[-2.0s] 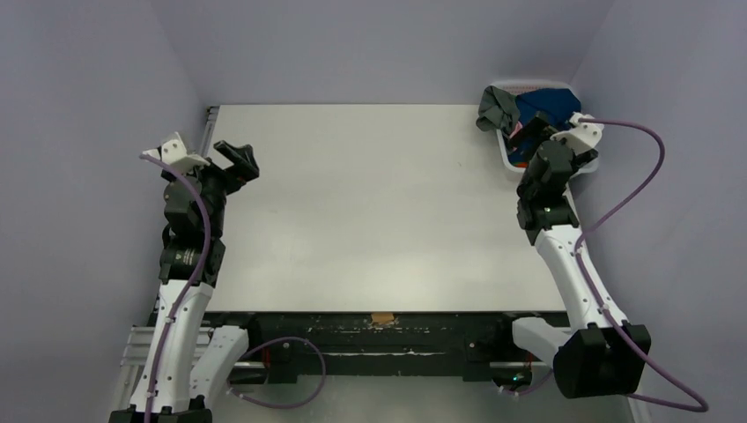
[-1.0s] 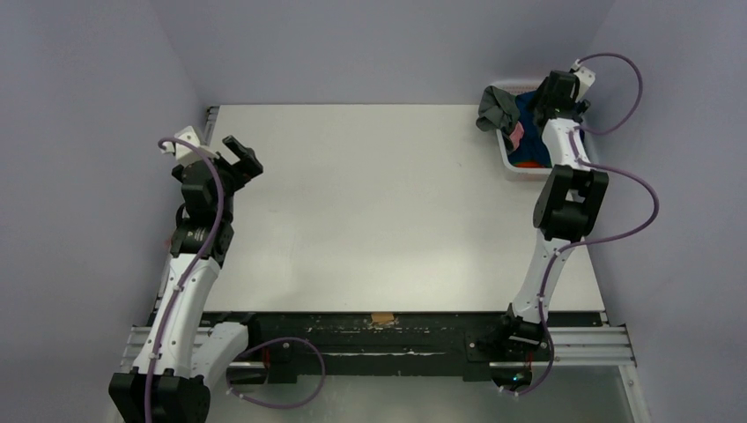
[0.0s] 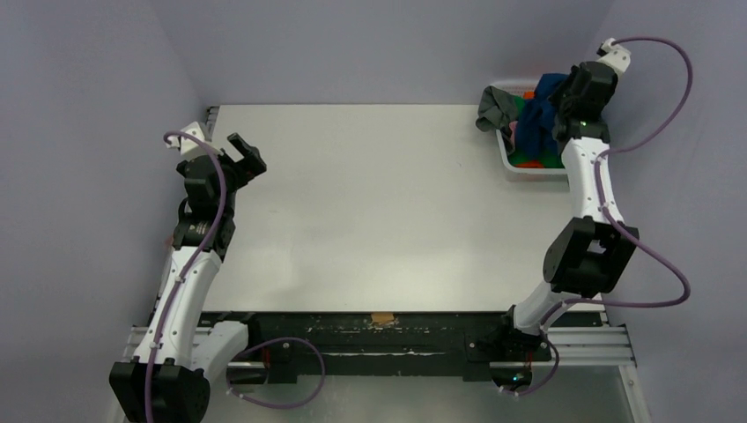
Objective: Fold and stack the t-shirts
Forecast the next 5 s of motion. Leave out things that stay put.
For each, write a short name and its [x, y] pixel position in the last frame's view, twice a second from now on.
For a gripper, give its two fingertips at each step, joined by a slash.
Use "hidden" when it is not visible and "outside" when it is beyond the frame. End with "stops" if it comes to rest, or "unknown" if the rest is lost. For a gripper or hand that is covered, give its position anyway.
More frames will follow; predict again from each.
navy blue t-shirt: [546, 118] [569, 80] [446, 102] [374, 150] [388, 219] [388, 219] [388, 219] [389, 219] [378, 217] [377, 217] [373, 211]
robot's left gripper: [223, 166]/[255, 149] [232, 163]/[263, 149] [241, 168]/[271, 155] [233, 195]/[262, 176] [285, 240]/[311, 225] [325, 273]/[346, 268] [344, 270]/[354, 270] [347, 262]/[347, 262] [309, 249]/[309, 249] [311, 248]/[311, 248] [299, 183]/[299, 183]
robot's right gripper: [563, 85]/[563, 86] [586, 4]/[586, 4] outside [436, 107]/[436, 107] [474, 180]/[505, 191] [464, 186]/[493, 195] [463, 206]/[491, 216] [465, 217]/[492, 227] [457, 233]/[477, 238] [450, 242]/[456, 243] [453, 180]/[453, 180]

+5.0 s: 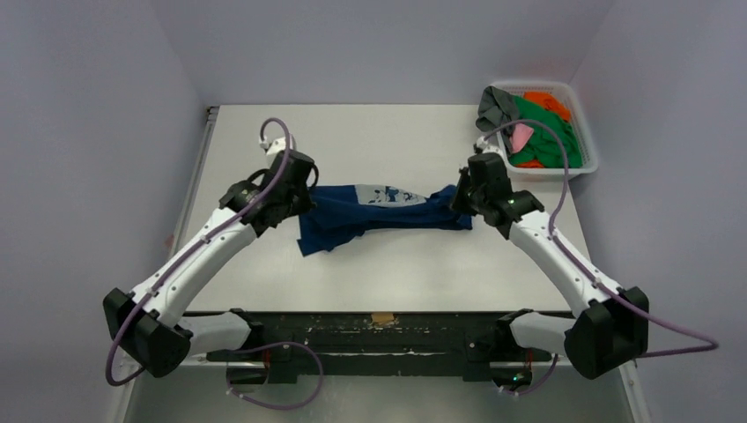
navy blue t-shirt: [373, 214] [362, 170] [347, 183] [341, 195] [357, 210] [363, 235] [364, 241] [366, 243] [366, 243] [370, 241] [372, 240]
robot's left gripper: [305, 201]/[305, 201] [232, 117]/[232, 117] [127, 73]/[127, 73] [133, 23]/[133, 23] [266, 109]/[289, 108] [263, 154]/[296, 145] [294, 217]/[322, 205] [298, 223]/[325, 210] [300, 183]/[327, 170] stops
robot's right gripper: [451, 201]/[451, 201] [492, 119]/[492, 119] [558, 91]/[558, 91] [545, 100]/[545, 100] [448, 160]/[461, 167] [443, 169]/[472, 179] [439, 217]/[464, 228] [463, 245]/[488, 265] [449, 179]/[475, 180] [451, 196]/[472, 180] [459, 130]/[484, 119]

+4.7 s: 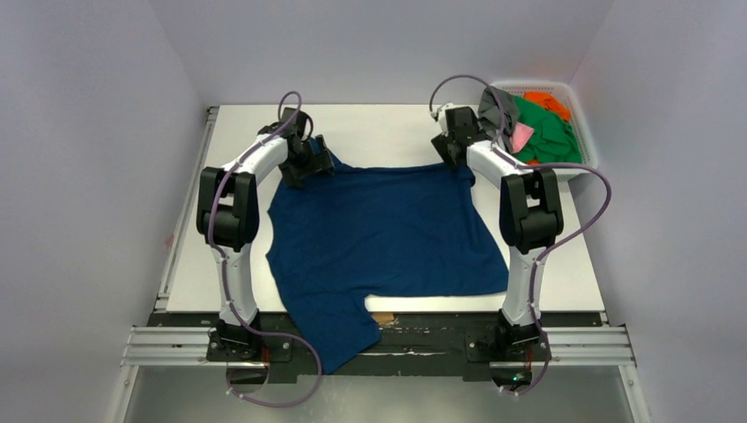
navy blue t-shirt: [372, 240] [372, 240] [372, 240] [372, 240] [374, 238] [376, 236] [376, 236] [376, 236] [376, 236] [377, 229] [379, 219]
robot's left gripper: [306, 187]/[332, 174] [303, 183]/[330, 171] [305, 189]/[331, 177] [305, 194]/[331, 181] [305, 194]/[331, 181] [305, 192]/[331, 179] [307, 169]/[332, 154] [315, 169]/[327, 160] [322, 163]/[322, 163] [339, 130]/[339, 130] [347, 121]/[368, 109]
robot's right gripper: [458, 157]/[481, 143] [450, 152]/[473, 140] [459, 178]/[472, 171] [464, 167]/[465, 166] [477, 157]/[477, 157] [473, 132]/[483, 128] [450, 143]/[480, 135] [439, 181]/[464, 178] stops

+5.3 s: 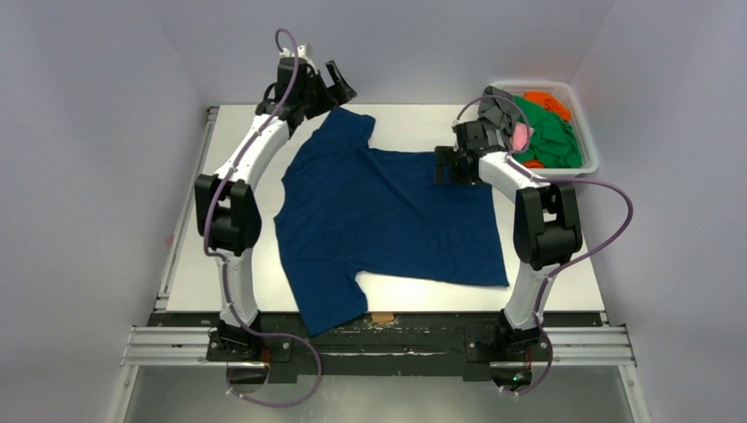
navy blue t-shirt: [379, 219] [379, 212] [379, 203] [380, 199] [380, 194] [381, 190] [381, 190] [381, 190] [380, 191] [378, 200] [379, 202]
robot's left gripper: [330, 106]/[355, 94] [327, 171]/[350, 157] [323, 160]/[341, 139] [312, 132]/[324, 108] [303, 146]/[329, 129] [311, 287]/[338, 283] [329, 302]/[338, 302] [336, 300]/[336, 300] [334, 301]/[334, 301] [325, 316]/[325, 316] [329, 317]/[329, 317]
robot's right gripper: [439, 181]/[467, 181] [433, 174]/[459, 177] [427, 147]/[452, 151] [429, 130]/[455, 137] [447, 145]/[477, 152] [467, 209]/[497, 222] [474, 210]/[504, 224] [490, 228]/[514, 247] [494, 230]/[506, 242] [501, 248]/[501, 248] [502, 265]/[502, 265]

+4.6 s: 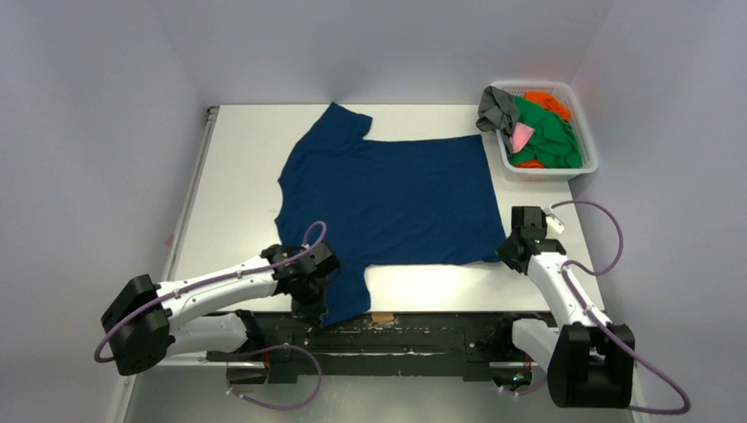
navy blue t-shirt: [377, 207] [380, 200] [383, 194] [384, 188] [384, 185] [384, 185] [383, 192] [379, 218] [376, 236] stops
robot's left gripper: [322, 326]/[322, 326] [338, 293]/[338, 293] [328, 220]/[328, 220] [318, 180]/[318, 180] [321, 150]/[329, 148] [313, 174]/[338, 163] [319, 207]/[342, 192] [314, 251]/[338, 235] [296, 252]/[325, 238] [301, 147]/[329, 136] [306, 148]/[327, 133]
robot's right gripper: [503, 256]/[503, 256] [504, 254]/[504, 254] [503, 216]/[503, 216] [504, 202]/[504, 202] [501, 191]/[509, 195] [475, 179]/[502, 191] [441, 199]/[467, 208] [450, 235]/[476, 244] [452, 233]/[481, 245] [452, 179]/[480, 192] [455, 180]/[483, 194]

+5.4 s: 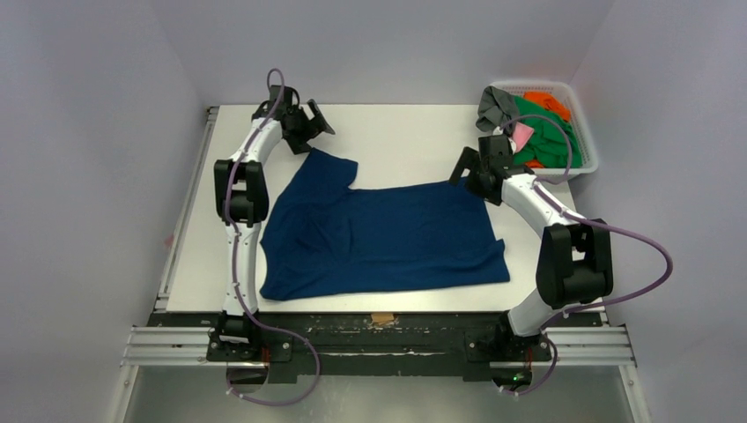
navy blue t-shirt: [376, 236] [376, 236] [376, 236] [376, 236] [379, 237] [382, 242] [384, 247] [384, 252] stops
robot's left gripper: [315, 149]/[334, 133] [323, 162]/[330, 160] [323, 163]/[323, 163] [329, 158]/[329, 158] [329, 173]/[329, 173] [323, 187]/[323, 187] [319, 222]/[319, 222] [315, 242]/[315, 242] [301, 292]/[328, 294] [315, 257]/[346, 252] [345, 257]/[374, 251]
robot's right gripper: [454, 182]/[482, 195] [454, 188]/[482, 201] [460, 182]/[487, 193] [462, 167]/[483, 175] [471, 179]/[478, 181] [480, 178]/[480, 178] [483, 190]/[483, 190] [488, 201]/[488, 201] [483, 228]/[499, 234] [467, 211]/[496, 221] [452, 208]/[479, 216]

